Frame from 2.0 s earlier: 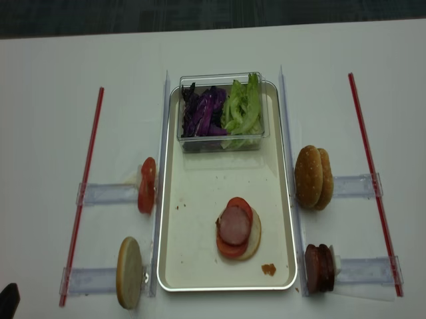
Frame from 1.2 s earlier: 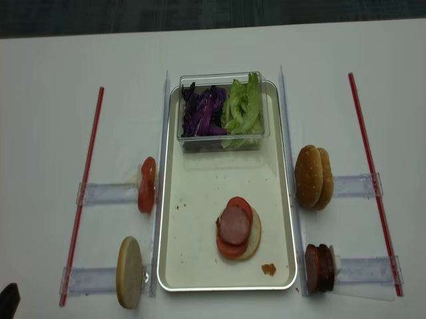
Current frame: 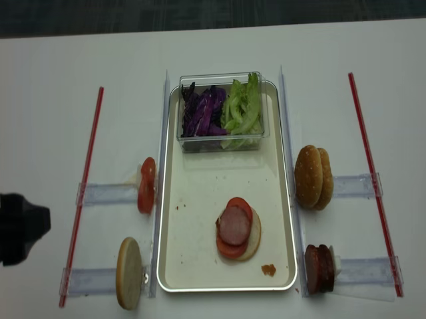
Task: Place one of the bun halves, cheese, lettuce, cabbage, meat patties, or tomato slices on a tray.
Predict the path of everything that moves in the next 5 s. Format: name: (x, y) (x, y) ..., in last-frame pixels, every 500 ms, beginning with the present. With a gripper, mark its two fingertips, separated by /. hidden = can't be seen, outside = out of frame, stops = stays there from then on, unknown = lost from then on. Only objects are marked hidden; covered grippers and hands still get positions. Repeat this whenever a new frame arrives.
black gripper: (3, 218)/(49, 211) (17, 152)/(62, 145) (30, 86)/(76, 78) (48, 51)/(91, 45) (91, 56)/(130, 56) (146, 70)/(182, 74) (176, 87)/(209, 89) (186, 109)/(216, 108) (189, 119)/(216, 116) (190, 123)/(215, 121) (194, 125)/(212, 122)

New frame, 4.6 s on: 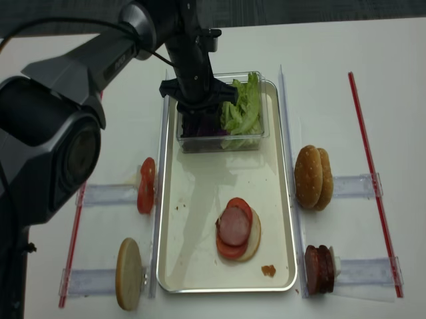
purple cabbage strip: (206, 114) (206, 114) (206, 111) (207, 100) (209, 88) (208, 91) (217, 110) (225, 157) (229, 197) (230, 215) (231, 222)
black gripper: (191, 124)/(215, 122) (196, 125)/(211, 123) (200, 122)/(209, 120) (203, 109)/(212, 108) (207, 95)/(215, 95) (206, 100)/(213, 100) (215, 118)/(223, 119) (223, 168)/(230, 170) (225, 210)/(233, 213) (226, 228)/(234, 230) (227, 235)/(235, 238)

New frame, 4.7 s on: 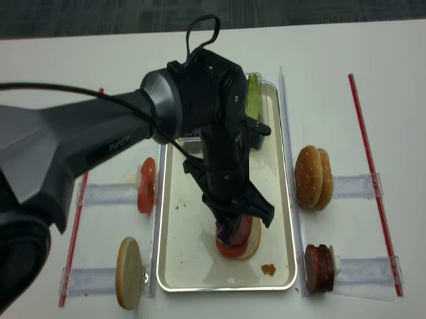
purple cabbage strip: (230, 219) (232, 224) (233, 226) stops
black gripper: (226, 231)/(234, 234) (227, 237)/(236, 240) (226, 239)/(238, 243) (222, 237)/(240, 245) (219, 235)/(242, 246) (217, 225)/(245, 240) (218, 202)/(247, 219) (201, 180)/(230, 191) (167, 157)/(197, 165) (126, 149)/(157, 151) (81, 156)/(114, 154)

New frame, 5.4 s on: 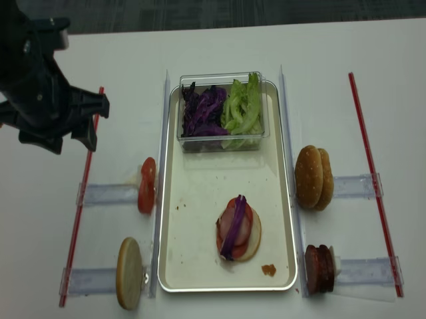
black gripper: (58, 154)/(93, 151) (38, 203)/(74, 197) (17, 253)/(56, 242) (0, 283)/(41, 278) (0, 287)/(28, 285) stops

